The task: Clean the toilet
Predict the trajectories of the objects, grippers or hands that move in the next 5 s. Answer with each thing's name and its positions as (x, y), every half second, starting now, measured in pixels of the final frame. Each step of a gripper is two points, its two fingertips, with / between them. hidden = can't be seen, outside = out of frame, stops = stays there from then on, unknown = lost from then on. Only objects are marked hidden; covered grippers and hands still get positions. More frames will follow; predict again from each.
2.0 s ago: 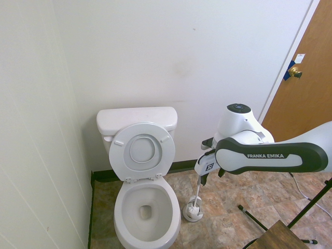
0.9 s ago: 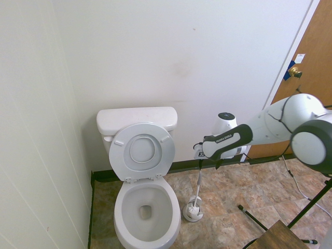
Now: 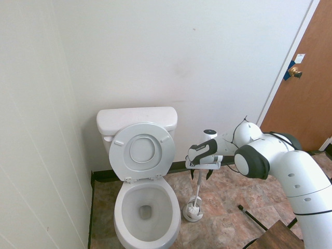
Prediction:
white toilet brush: (197, 196) (197, 196) (197, 196) (197, 196) (197, 196) (199, 197) (200, 200) (203, 199) (208, 192) (206, 186) (196, 180)
robot gripper: (192, 179)/(206, 179) (194, 179)/(206, 179) (195, 179)/(205, 179) (197, 179)/(204, 179) (198, 179)/(202, 179) (202, 182)/(206, 182) (205, 187)/(209, 187) (207, 188)/(211, 188) (212, 181)/(216, 181) (210, 174)/(215, 173) (200, 167)/(204, 167)

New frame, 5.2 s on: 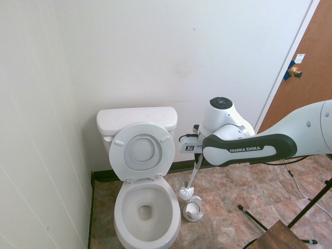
white toilet brush: (192, 177) (169, 186) (151, 190) (143, 189) (141, 193) (140, 194) (139, 198) (142, 205) (151, 210) (159, 199) (155, 187)
robot gripper: (196, 164)/(200, 164) (171, 170)/(174, 170) (151, 174)/(155, 174) (141, 175)/(145, 175) (139, 178)/(143, 178) (139, 179)/(142, 179) (137, 185)/(141, 185) (142, 195)/(145, 195) (155, 202)/(159, 202) (165, 187)/(169, 188) (162, 171)/(166, 172)

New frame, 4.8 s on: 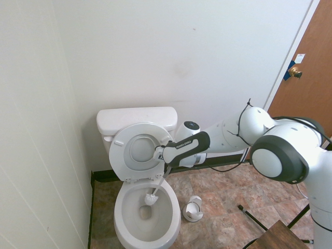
white toilet brush: (159, 186) (150, 190) (143, 192) (154, 181) (186, 166) (201, 162) (208, 167) (213, 177) (208, 185) (204, 191) (200, 198)
robot gripper: (167, 170)/(170, 171) (156, 173)/(159, 174) (148, 175)/(152, 176) (162, 165)/(165, 166) (196, 151)/(200, 153) (210, 149)/(214, 151) (215, 155)/(218, 156) (217, 166)/(220, 167) (210, 174)/(214, 175) (206, 179)/(209, 180) (202, 184)/(205, 185)

